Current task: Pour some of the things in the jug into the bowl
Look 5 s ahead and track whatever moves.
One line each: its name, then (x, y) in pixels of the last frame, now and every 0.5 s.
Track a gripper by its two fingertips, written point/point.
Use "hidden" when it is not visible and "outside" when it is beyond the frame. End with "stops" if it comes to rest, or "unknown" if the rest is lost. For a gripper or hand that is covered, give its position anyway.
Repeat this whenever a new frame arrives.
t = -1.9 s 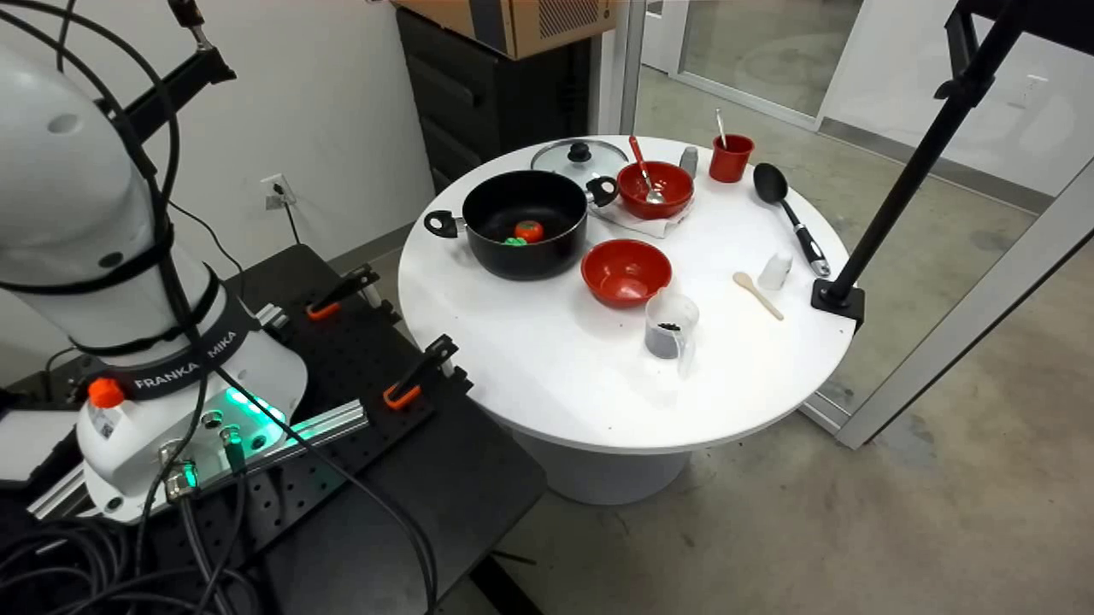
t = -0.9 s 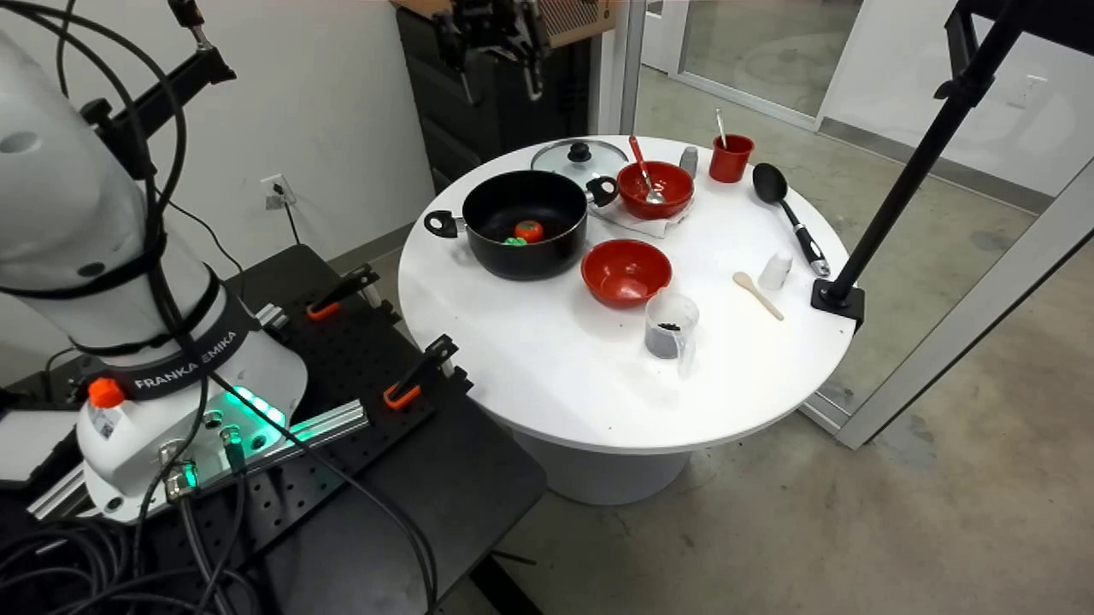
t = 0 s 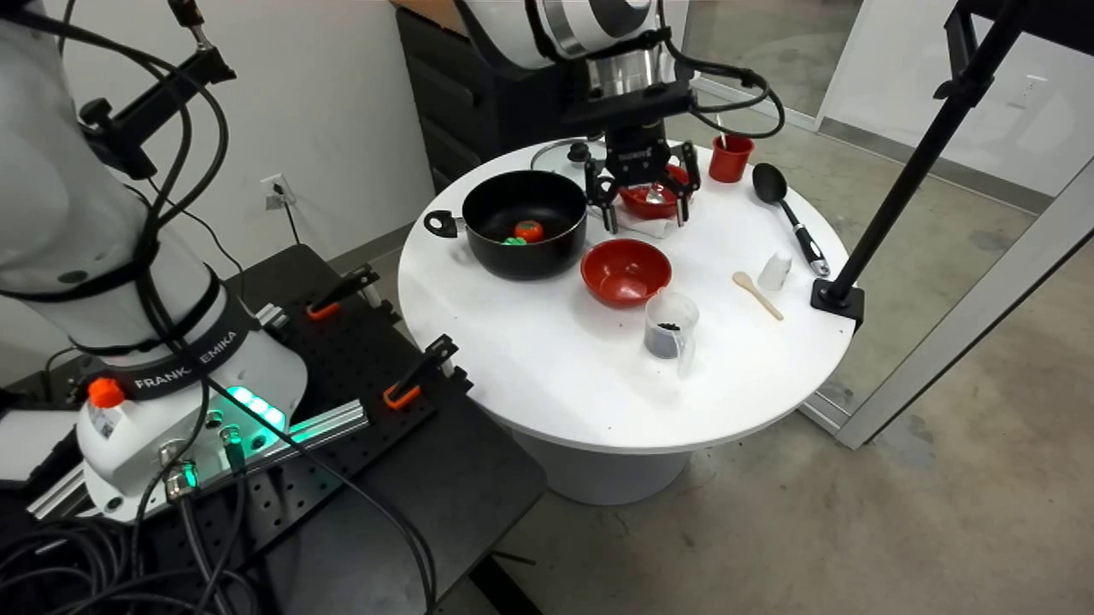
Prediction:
clear plastic measuring jug: (672, 328) (672, 328) (672, 328) (672, 328) (672, 328) (673, 327) (672, 307) (669, 283) (667, 259) (652, 244) (635, 229)
gripper: (681, 224)/(619, 233) (715, 269)/(652, 274) (721, 307)/(660, 310) (725, 328)/(665, 330) (720, 340)/(662, 343) (706, 352)/(676, 353) (693, 350)/(676, 350) (691, 326)/(674, 326) (689, 288)/(672, 288) (676, 248)/(659, 252) (656, 227)/(641, 235)

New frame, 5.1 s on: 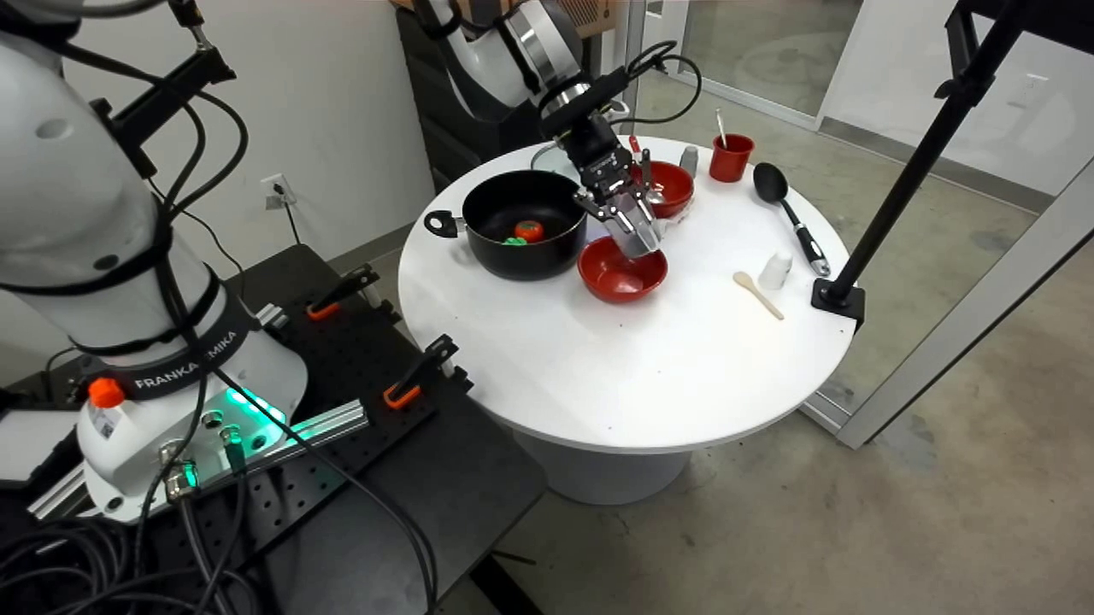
clear plastic measuring jug: (631, 226) (634, 217) (638, 209) (641, 201) (640, 200) (641, 201) (646, 202) (648, 201) (651, 197) stops
gripper: (653, 223)/(638, 232) (656, 224)/(643, 236) (655, 208)/(646, 223) (647, 190)/(641, 206) (640, 175)/(634, 193) (645, 179)/(638, 197) (645, 177)/(638, 194) (645, 177)/(638, 195) (653, 170)/(646, 188) (646, 157)/(640, 176) (639, 159)/(633, 178)

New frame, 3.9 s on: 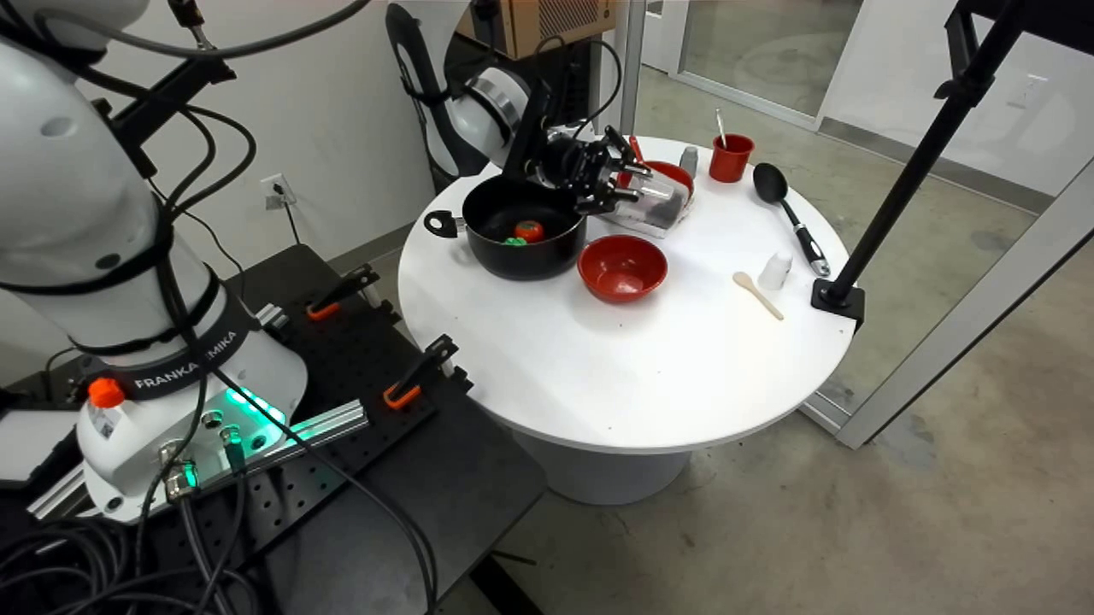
clear plastic measuring jug: (651, 198) (652, 195) (653, 192) (655, 190) (660, 189) (662, 183) (663, 176) (663, 172) (662, 169) stops
gripper: (651, 175)/(644, 193) (650, 158)/(643, 177) (639, 158)/(633, 177) (646, 165)/(641, 184) (654, 165)/(651, 183) (656, 157)/(654, 175) (656, 149)/(654, 167) (650, 144)/(650, 162) (649, 142)/(649, 161) stops

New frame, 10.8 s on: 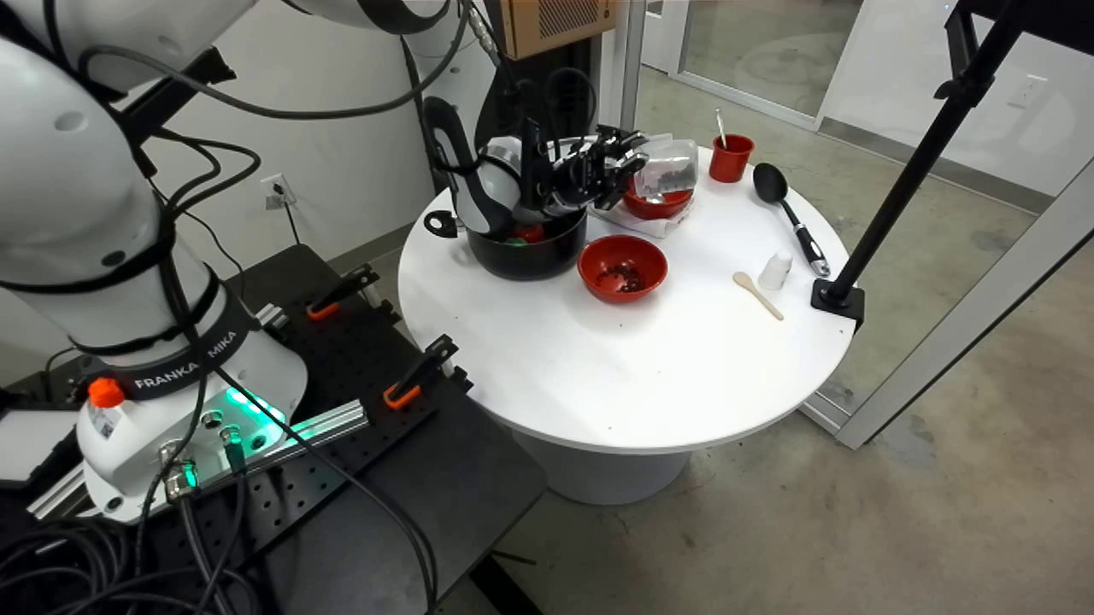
clear plastic measuring jug: (662, 166) (663, 164) (662, 162) (662, 159) (663, 164) (669, 181) (673, 200) (675, 204) (677, 208) (682, 205) (688, 208)
gripper: (646, 136)/(646, 154) (647, 134)/(647, 152) (643, 129)/(644, 147) (640, 128)/(641, 146) (643, 134)/(644, 152) (655, 153)/(655, 171) (669, 171)/(665, 189) (677, 182)/(671, 200) (683, 188)/(674, 205) (696, 187)/(685, 203) (707, 199)/(692, 212)

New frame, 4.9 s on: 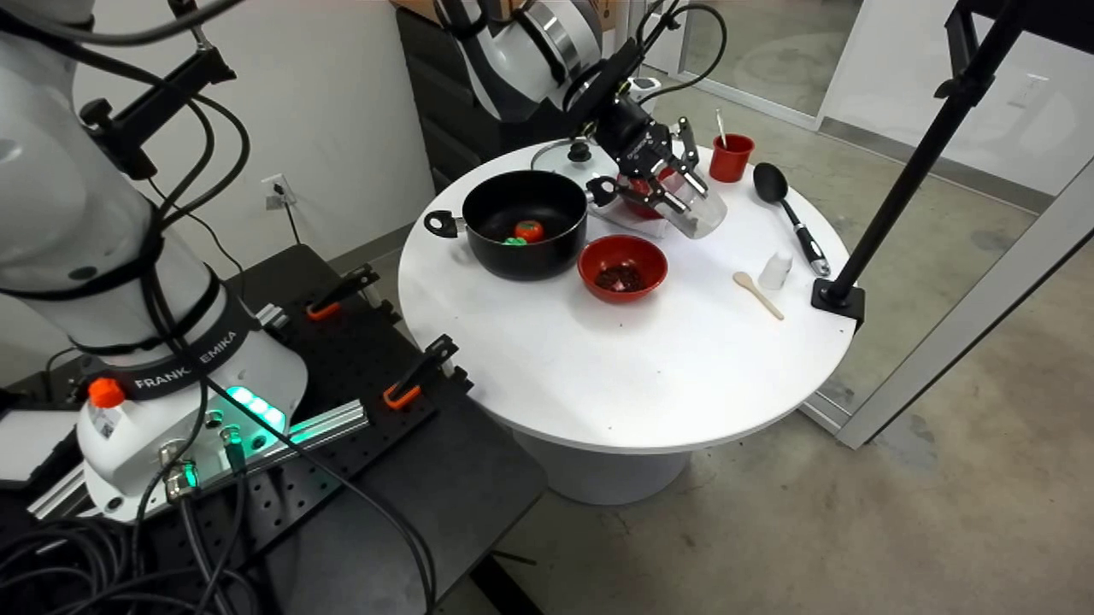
clear plastic measuring jug: (689, 205) (686, 227) (689, 244) (702, 270) (690, 291) (682, 305) (683, 314) (685, 320) stops
gripper: (707, 195)/(692, 210) (706, 226)/(689, 236) (712, 254)/(694, 262) (727, 286)/(709, 291) (707, 308)/(689, 310) (698, 327)/(680, 326) (693, 339)/(676, 336) (692, 345)/(675, 341) (704, 350)/(671, 342) (729, 342)/(671, 330) (752, 308)/(690, 301)

